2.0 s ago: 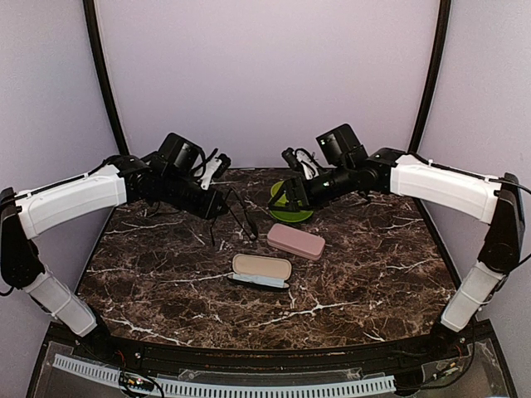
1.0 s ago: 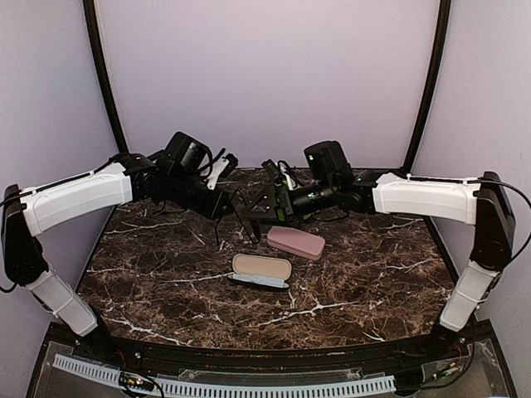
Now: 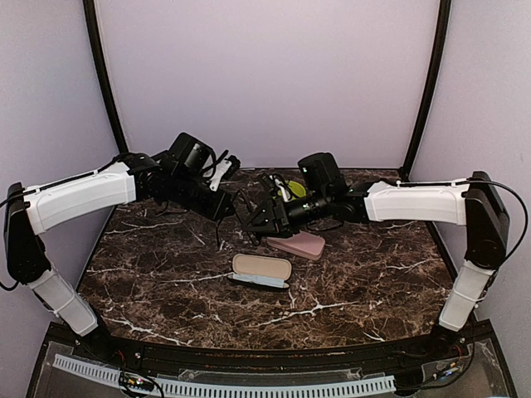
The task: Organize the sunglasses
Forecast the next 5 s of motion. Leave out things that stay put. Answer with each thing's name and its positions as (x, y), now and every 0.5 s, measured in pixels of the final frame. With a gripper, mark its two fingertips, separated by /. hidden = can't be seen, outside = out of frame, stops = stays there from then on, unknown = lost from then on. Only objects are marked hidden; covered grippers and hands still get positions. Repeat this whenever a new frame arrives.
dark sunglasses: (245, 219) (245, 219) (246, 220) (250, 219) (251, 219) (252, 219) (256, 219) (258, 219) (260, 221) (262, 224) (260, 230)
robot's left gripper: (233, 212)/(234, 212) (233, 212)/(234, 212) (228, 212)/(237, 215) (221, 216)/(233, 221) (211, 218)/(222, 220) (220, 223)/(224, 224) (242, 227)/(244, 228) (253, 228)/(256, 228) (248, 228)/(255, 229) (231, 215)/(244, 216) (238, 214)/(254, 209)
robot's right gripper: (242, 229)/(253, 234) (243, 230)/(252, 234) (246, 229)/(255, 234) (251, 227)/(260, 232) (251, 227)/(260, 232) (251, 227)/(260, 232) (251, 227)/(260, 232) (251, 227)/(260, 232) (253, 228)/(262, 232) (254, 234)/(265, 236) (249, 240)/(262, 239)

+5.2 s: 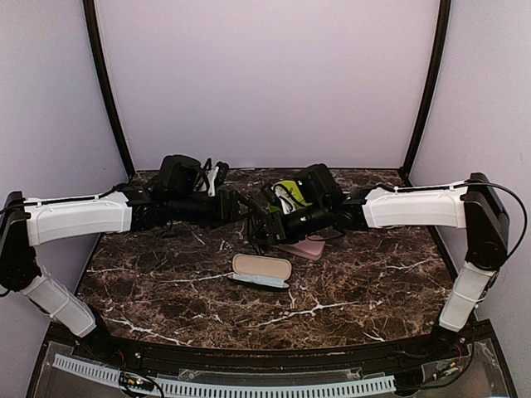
dark sunglasses: (259, 233) (259, 233) (261, 232) (261, 238) (262, 245) (262, 257) stops
robot's left gripper: (240, 216)/(256, 211) (247, 224)/(261, 218) (255, 227)/(263, 222) (259, 226)/(263, 223) (259, 225)/(262, 223) (249, 233)/(256, 232) (245, 245)/(258, 246) (252, 250)/(263, 258) (254, 251)/(265, 260) (250, 253)/(261, 262) (250, 253)/(261, 261)
robot's right gripper: (249, 240)/(262, 240) (249, 240)/(262, 240) (250, 240)/(263, 240) (250, 241)/(264, 240) (247, 242)/(265, 240) (249, 242)/(268, 240) (266, 233)/(287, 231) (272, 234)/(293, 233) (274, 238)/(290, 240) (267, 241)/(280, 245) (264, 241)/(274, 245)

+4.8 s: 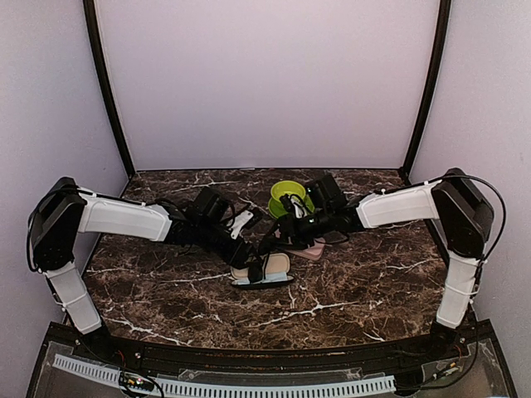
dark sunglasses: (262, 258) (262, 257) (262, 256) (261, 256) (259, 247) (259, 246) (261, 249) stops
robot's left gripper: (249, 253)/(261, 262) (252, 253)/(263, 260) (254, 252)/(265, 259) (254, 252)/(266, 260) (252, 242)/(265, 250) (252, 241)/(265, 250) (244, 259)/(253, 266) (250, 281)/(256, 287) (254, 286)/(258, 291) (254, 290)/(258, 295) (256, 293)/(259, 297)
robot's right gripper: (264, 240)/(276, 245) (263, 242)/(272, 246) (262, 242)/(269, 245) (263, 240)/(268, 243) (263, 229)/(267, 231) (268, 238)/(272, 241) (266, 237)/(271, 239) (267, 236)/(272, 239) (265, 234)/(271, 237) stops

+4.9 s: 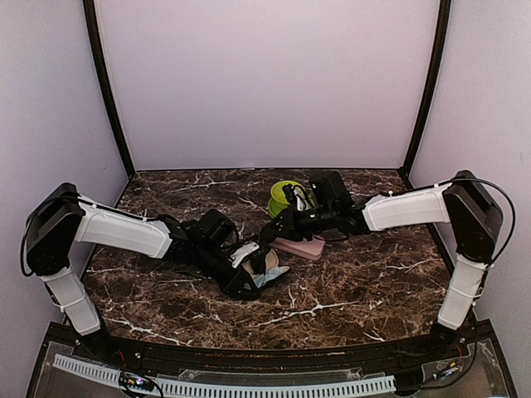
dark sunglasses: (263, 250) (263, 248) (262, 253) (258, 260) (255, 268) (256, 274) (257, 276) (255, 276) (256, 278) (258, 281) (259, 282)
robot's left gripper: (256, 292)/(259, 297) (256, 296)/(258, 299) (253, 291)/(260, 300) (245, 277)/(253, 288) (227, 252)/(240, 264) (228, 255)/(242, 267) (235, 250)/(250, 261) stops
robot's right gripper: (265, 230)/(270, 233) (265, 228)/(270, 231) (267, 232)/(272, 235) (265, 235)/(270, 239) (260, 249)/(265, 254) (264, 258)/(269, 263) (268, 262)/(273, 267) (266, 262)/(271, 267) (267, 266)/(272, 271) (270, 268)/(276, 274) (272, 274)/(279, 280)

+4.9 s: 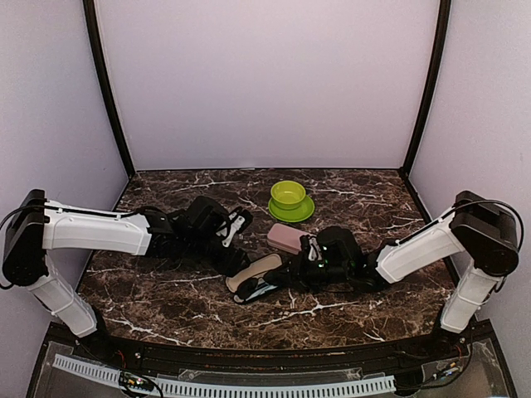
robot's left gripper: (234, 253)/(249, 264) (239, 261)/(253, 272) (245, 272)/(252, 278) (246, 275)/(250, 279) (247, 275)/(251, 280) (246, 270)/(249, 275) stops
robot's right gripper: (272, 274)/(279, 280) (274, 278)/(282, 284) (274, 279)/(283, 285) (274, 278)/(284, 285) (273, 277)/(284, 285) (273, 277)/(285, 284) (270, 272)/(284, 279) (274, 276)/(289, 281) (278, 278)/(293, 283) (274, 273)/(286, 275) (278, 280)/(288, 281)

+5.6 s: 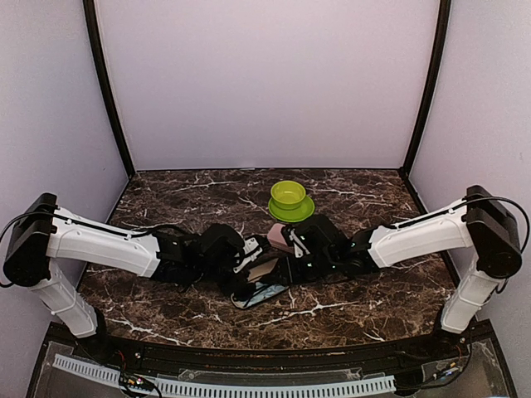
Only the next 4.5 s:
robot's right gripper: (270, 277)/(285, 275) (276, 278)/(291, 276) (278, 272)/(294, 270) (282, 280)/(295, 279) (294, 280)/(302, 280) (293, 283)/(300, 283) (292, 281)/(299, 281) (291, 281)/(298, 281) (287, 281)/(294, 281) (289, 283)/(294, 283)

